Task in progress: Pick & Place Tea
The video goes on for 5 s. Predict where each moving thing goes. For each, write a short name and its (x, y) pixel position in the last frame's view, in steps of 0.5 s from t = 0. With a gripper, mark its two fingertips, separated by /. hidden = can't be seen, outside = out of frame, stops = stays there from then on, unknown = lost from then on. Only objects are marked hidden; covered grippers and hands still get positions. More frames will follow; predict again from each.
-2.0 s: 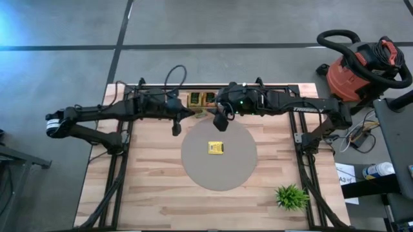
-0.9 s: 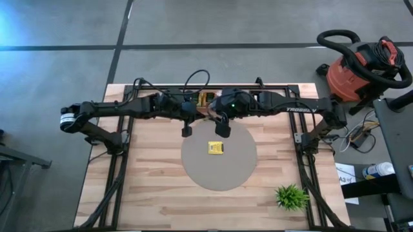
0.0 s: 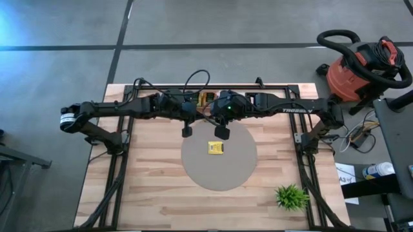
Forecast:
yellow tea bag: (206, 119) (206, 117) (205, 112) (204, 107) (206, 102) (207, 100) (208, 101) stops
robot's left gripper: (205, 117)/(205, 117) (204, 114)/(204, 114) (201, 112)/(202, 114) (192, 107)/(193, 111) (188, 106)/(190, 110) (184, 97)/(187, 100) (182, 93)/(185, 97) stops
robot's right gripper: (210, 118)/(210, 118) (210, 116)/(210, 116) (212, 111)/(212, 111) (212, 104)/(212, 104) (213, 101)/(213, 101) (212, 99)/(212, 99) (210, 98)/(210, 98) (210, 101)/(210, 101) (208, 104)/(208, 104) (215, 108)/(215, 108) (213, 106)/(213, 106)

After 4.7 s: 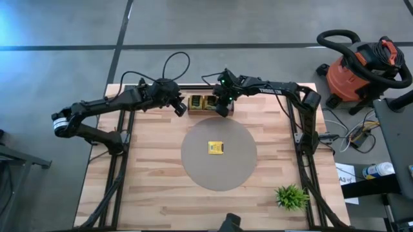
robot's left gripper: (181, 94)/(183, 97) (181, 94)/(184, 97) (186, 98)/(189, 101) (199, 119)/(200, 122) (204, 136)/(205, 140) (210, 138)/(211, 142) (211, 142)/(211, 146) (211, 148)/(211, 151) (211, 151)/(211, 154) (211, 151)/(212, 154) (209, 133)/(210, 137)
robot's right gripper: (214, 106)/(214, 106) (211, 105)/(211, 104) (217, 111)/(218, 108) (222, 141)/(222, 138) (223, 153)/(223, 150) (223, 156)/(224, 153) (221, 156)/(221, 152) (221, 159)/(222, 154) (220, 150)/(220, 145) (218, 149)/(218, 149) (220, 146)/(220, 146)

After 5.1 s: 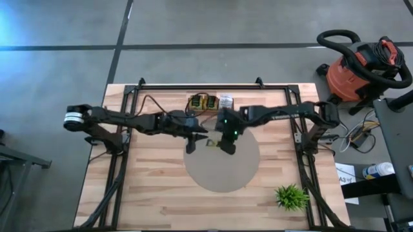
yellow tea bag: (213, 143) (215, 145) (215, 145) (216, 145) (215, 144) (214, 143) (212, 135) (210, 126) (209, 123) stops
robot's left gripper: (208, 132)/(208, 137) (209, 131)/(209, 135) (212, 139)/(212, 143) (211, 135)/(211, 139) (213, 139)/(213, 143) (212, 141)/(212, 142) (211, 132)/(211, 133) (202, 121)/(202, 121) stops
robot's right gripper: (220, 145)/(220, 145) (222, 146)/(222, 146) (220, 145)/(220, 145) (223, 147)/(223, 147) (222, 146)/(222, 146) (221, 145)/(221, 145) (218, 132)/(219, 127) (216, 116)/(218, 111) (214, 118)/(216, 113) stops

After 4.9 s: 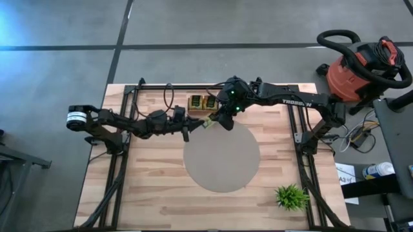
yellow tea bag: (208, 121) (208, 121) (208, 121) (208, 120) (211, 113) (210, 106) (202, 104) (197, 103) stops
robot's left gripper: (204, 121)/(204, 121) (204, 121)/(204, 121) (205, 120)/(205, 120) (204, 118)/(205, 119) (203, 115)/(204, 116) (195, 124)/(196, 125) (190, 124)/(191, 125) (179, 121)/(181, 122) (176, 122)/(177, 122) (176, 121)/(177, 122) (179, 111)/(181, 113)
robot's right gripper: (214, 120)/(215, 115) (214, 120)/(216, 116) (213, 119)/(214, 117) (214, 117)/(214, 117) (216, 110)/(216, 110) (217, 104)/(217, 104) (207, 100)/(207, 100) (198, 101)/(198, 101) (198, 105)/(198, 104) stops

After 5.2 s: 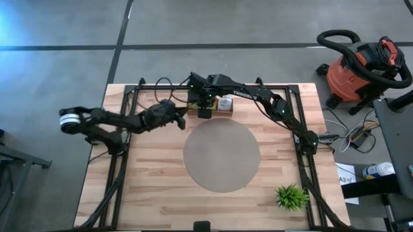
robot's right gripper: (199, 104)/(199, 104) (198, 104)/(198, 104) (198, 103)/(198, 103) (197, 103)/(197, 103) (194, 103)/(194, 103) (192, 104)/(192, 103) (200, 106)/(200, 100) (206, 107)/(206, 102) (208, 107)/(208, 104) (210, 109)/(210, 107) (209, 105)/(209, 102)

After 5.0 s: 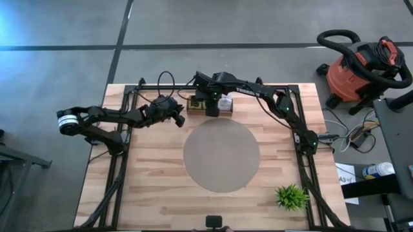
robot's left gripper: (182, 106)/(184, 107) (182, 106)/(184, 107) (182, 105)/(184, 106) (171, 96)/(173, 97) (167, 94)/(169, 95) stops
robot's right gripper: (208, 105)/(208, 101) (211, 111)/(211, 107) (209, 107)/(209, 107) (203, 99)/(203, 99) (194, 101)/(194, 101) (196, 106)/(196, 106) (193, 102)/(193, 102) (194, 100)/(194, 100) (196, 102)/(196, 102) (193, 108)/(193, 107) (192, 108)/(192, 103)

